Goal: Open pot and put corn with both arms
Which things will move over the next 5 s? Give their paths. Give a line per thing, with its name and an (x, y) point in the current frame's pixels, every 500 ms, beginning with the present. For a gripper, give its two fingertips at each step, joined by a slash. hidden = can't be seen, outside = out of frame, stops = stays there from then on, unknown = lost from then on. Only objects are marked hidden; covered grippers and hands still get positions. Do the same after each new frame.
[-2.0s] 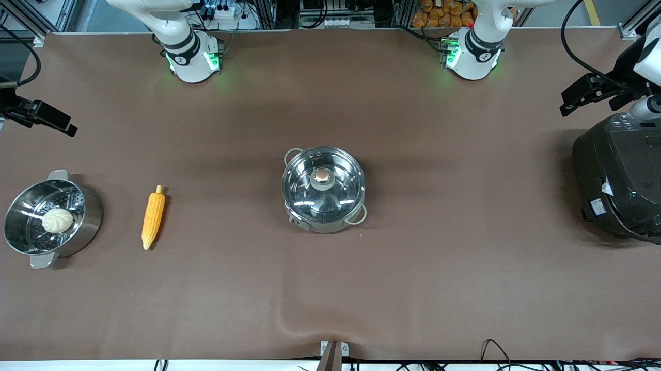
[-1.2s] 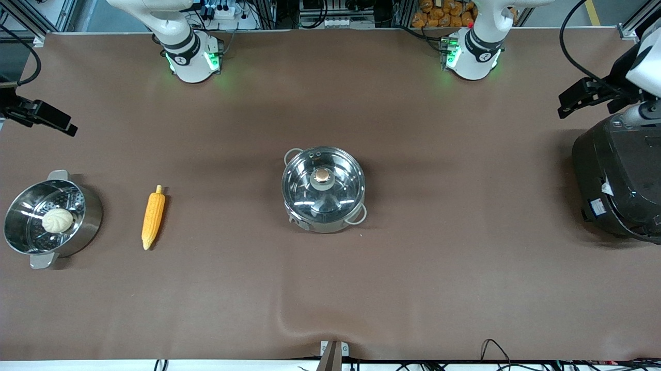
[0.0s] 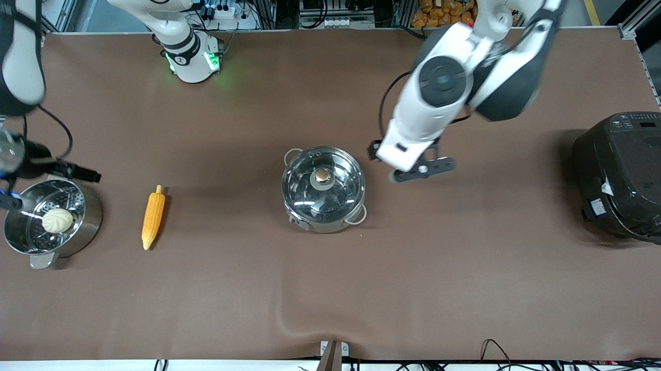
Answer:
glass pot lid: (323, 183) (323, 183) (323, 183) (323, 183) (323, 183) (323, 183) (323, 183) (325, 182) (340, 166) (393, 156) (448, 147)
yellow corn cob: (153, 217) (153, 217) (153, 217) (153, 217) (150, 218) (136, 225) (142, 227) (155, 224) (168, 219) (215, 205) (264, 190)
robot's left gripper: (380, 157)/(415, 149) (316, 152)/(347, 146) (308, 158)/(334, 154) (307, 163)/(328, 160) (309, 172)/(330, 169) (309, 177)/(329, 174) (311, 180)/(330, 177) (312, 180)/(328, 178) (324, 161)/(342, 158) (393, 149)/(413, 144) (438, 148)/(458, 142)
robot's right gripper: (63, 171)/(97, 179) (100, 210)/(129, 218) (127, 217)/(153, 222) (141, 208)/(165, 212) (153, 204)/(165, 205) (135, 211)/(146, 210) (141, 215)/(153, 213) (153, 213)/(165, 208) (164, 209)/(176, 203) (191, 201)/(203, 193) (250, 182)/(259, 172)

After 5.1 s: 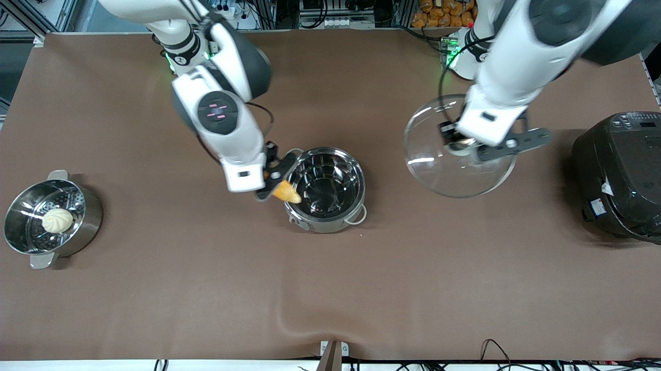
glass pot lid: (461, 145) (537, 139) (577, 139) (591, 138) (596, 135) (592, 129) (578, 127) (581, 122) (566, 126) (550, 136) (528, 147)
yellow corn cob: (276, 187) (308, 192) (319, 194) stops
robot's left gripper: (451, 144)/(472, 138) (541, 139)/(563, 135) (583, 133)/(605, 131) (590, 139)/(612, 138) (593, 132)/(614, 131) (589, 124)/(610, 123) (572, 124)/(593, 122) (576, 117)/(597, 114) (561, 123)/(582, 120) (546, 134)/(564, 130) (524, 145)/(541, 141)
robot's right gripper: (259, 182)/(268, 172) (295, 190)/(302, 181) (305, 188)/(314, 180) (301, 191)/(316, 177) (278, 197)/(302, 178) (205, 201)/(238, 186) (105, 171)/(143, 166) (31, 137)/(71, 138) (18, 125)/(59, 131) stops

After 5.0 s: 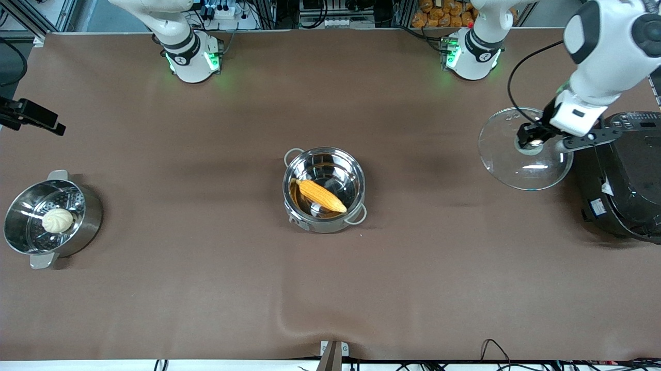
glass pot lid: (526, 148) (513, 155) (506, 163) (492, 174) (476, 184) (468, 186) stops
robot's left gripper: (522, 146)/(538, 142) (508, 152)/(524, 148) (502, 160)/(517, 156) (484, 173)/(498, 169) (473, 181)/(487, 178) (465, 183)/(478, 180) (464, 190)/(485, 185) (482, 199)/(509, 192) (537, 184)/(572, 174) (562, 162)/(601, 152) (563, 153)/(606, 147)
robot's right gripper: (21, 127)/(62, 132) (22, 128)/(62, 132) (22, 128)/(63, 132) (23, 128)/(64, 132) (23, 128)/(64, 132) (26, 129)/(67, 132) (30, 130)/(71, 133) (35, 131)/(76, 133) stops

